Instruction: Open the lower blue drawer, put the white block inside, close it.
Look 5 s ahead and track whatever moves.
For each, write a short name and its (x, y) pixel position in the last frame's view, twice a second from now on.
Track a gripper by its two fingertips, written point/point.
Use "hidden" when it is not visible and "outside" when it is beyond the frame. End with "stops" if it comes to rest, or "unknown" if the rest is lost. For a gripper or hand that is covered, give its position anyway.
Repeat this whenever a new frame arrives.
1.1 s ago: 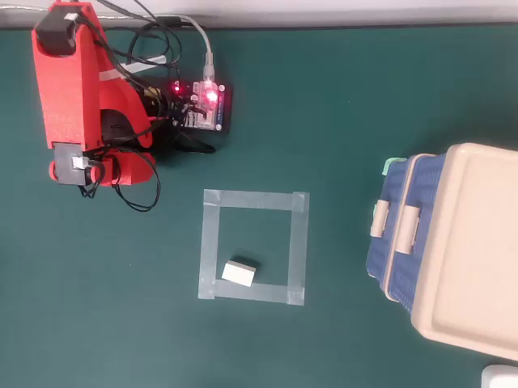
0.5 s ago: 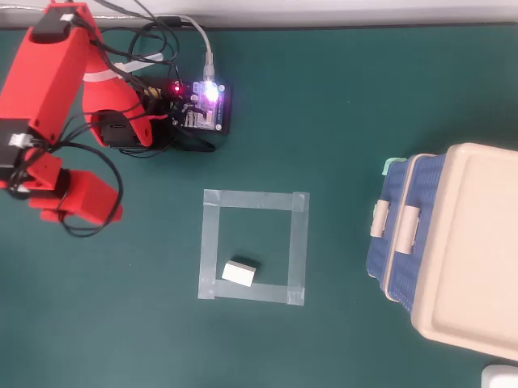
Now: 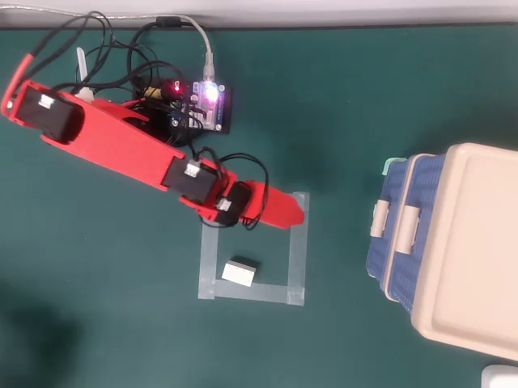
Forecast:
lower blue drawer: (427, 228) (428, 228) (429, 228) (403, 224) (376, 219) (355, 216) stops
white block: (239, 272) (239, 272) (239, 272) (239, 272) (239, 272) (239, 272) (239, 272) (239, 272) (266, 267) (311, 259) (357, 251)
gripper: (276, 212)/(296, 213) (344, 215)/(355, 210) (383, 216)/(393, 211) (392, 211)/(395, 210) (321, 200)/(323, 200) (267, 217)/(278, 220) (231, 245)/(239, 269) (247, 260)/(246, 284) (242, 265)/(243, 273) (223, 267)/(227, 275) (348, 235)/(356, 238)

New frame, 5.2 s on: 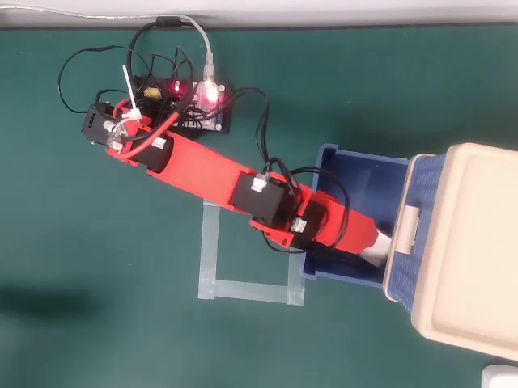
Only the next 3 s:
lower blue drawer: (355, 216) (390, 222) (424, 228) (431, 229) stops
gripper: (351, 224)/(369, 231) (234, 202)/(262, 199) (343, 233)/(367, 227) (303, 235)/(332, 232) (109, 238)/(138, 241) (130, 165)/(153, 163) (130, 166)/(153, 163)

